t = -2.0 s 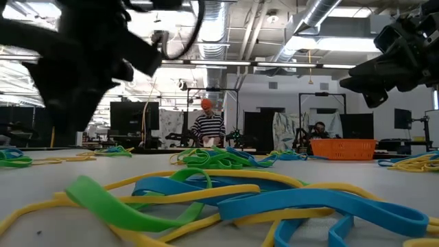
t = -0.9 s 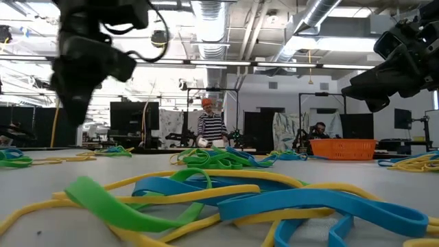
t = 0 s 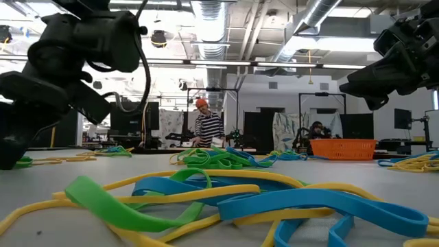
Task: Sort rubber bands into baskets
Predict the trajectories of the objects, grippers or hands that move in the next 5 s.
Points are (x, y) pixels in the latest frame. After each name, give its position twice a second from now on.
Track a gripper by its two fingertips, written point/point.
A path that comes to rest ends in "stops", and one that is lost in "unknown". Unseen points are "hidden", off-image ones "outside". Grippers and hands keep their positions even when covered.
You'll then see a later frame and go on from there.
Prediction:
yellow rubber band: (40, 162) (38, 156) (69, 128) (89, 158) (93, 161) (93, 161) (93, 161) (93, 161) (93, 162) (96, 156) hidden
green rubber band: (12, 163) (21, 148) (72, 122) (82, 161) stops
robot's left gripper: outside (22, 144)/(22, 144) (91, 104)/(91, 104) (78, 111)/(79, 107) (78, 125)/(80, 123) (77, 157)/(79, 160) (84, 159)/(84, 159) (110, 118)/(110, 118) (109, 161)/(109, 164) (115, 151)/(115, 151) (106, 84)/(106, 84)

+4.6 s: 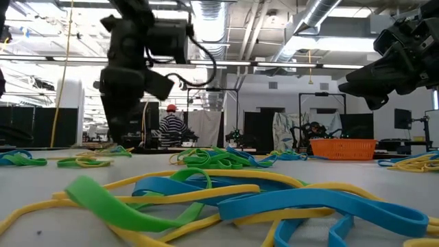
robot's left gripper: (116, 140)/(116, 140) (104, 65)/(104, 65) outside outside outside outside outside outside (53, 44)/(25, 38) (155, 83)/(157, 83) (139, 120)/(141, 122)
robot's right gripper: (345, 79)/(338, 89) (345, 79)/(338, 89) (345, 79)/(338, 90) (345, 79)/(338, 90) (346, 83)/(339, 93) (346, 82)/(339, 93) (346, 82)/(339, 93) (346, 82)/(339, 93) (346, 82)/(339, 93) (346, 82)/(339, 93) (350, 91)/(343, 101)

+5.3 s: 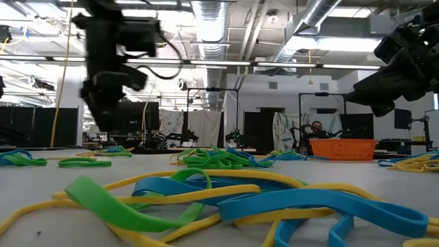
yellow rubber band: (71, 158) (71, 158) (76, 157) (91, 136) (84, 79) hidden hidden hidden hidden hidden hidden
robot's left gripper: (102, 131)/(107, 131) (80, 149)/(88, 149) (81, 164)/(84, 165) (94, 123)/(94, 123) (39, 22)/(39, 22) outside outside outside outside outside outside

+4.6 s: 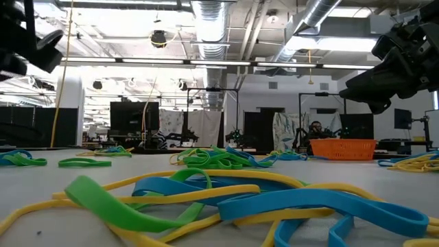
robot's left gripper: outside outside outside outside outside outside outside outside outside outside (81, 152)/(33, 146)

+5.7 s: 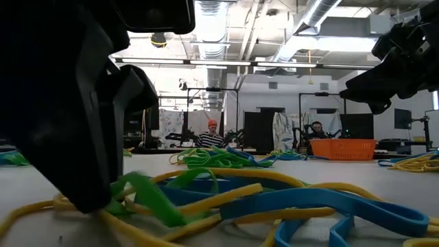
green rubber band: (158, 197) (137, 187) (128, 156) (82, 181) (38, 205) stops
yellow rubber band: (180, 190) (159, 189) (164, 176) (163, 185) (158, 189) (132, 170) (69, 99) hidden hidden hidden hidden
yellow rubber band: (110, 228) (123, 221) (127, 225) stops
blue rubber band: (209, 190) (202, 184) (205, 177) (202, 180) (199, 183) (193, 183) (180, 187) stops
robot's left gripper: (101, 208)/(95, 210) (71, 172)/(71, 172) (112, 110)/(107, 109) (81, 170)/(46, 180) (68, 197)/(57, 201) (58, 141)/(58, 141) outside outside outside stops

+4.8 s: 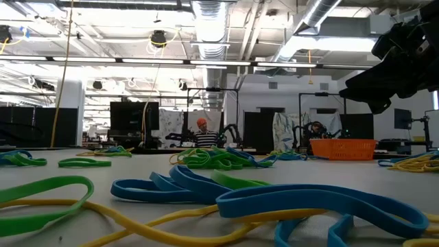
green rubber band: (38, 205) (38, 205) (38, 205) (38, 205) (38, 205) (38, 205) (38, 205) (37, 208) (63, 203) (96, 197) (102, 197)
yellow rubber band: (127, 225) (127, 225) (127, 225) (127, 225) (127, 225) (127, 225) (127, 225) (127, 226) (123, 148) (118, 50) hidden
blue rubber band: (322, 206) (322, 206) (322, 206) (322, 206) (322, 206) (322, 206) (322, 206) (322, 206) (328, 200) (335, 192) (336, 191)
robot's left gripper: outside outside outside outside (107, 22)/outside (151, 51)/(100, 17) (153, 144)/(93, 150) (160, 222)/outside (137, 176)/(137, 176) outside outside

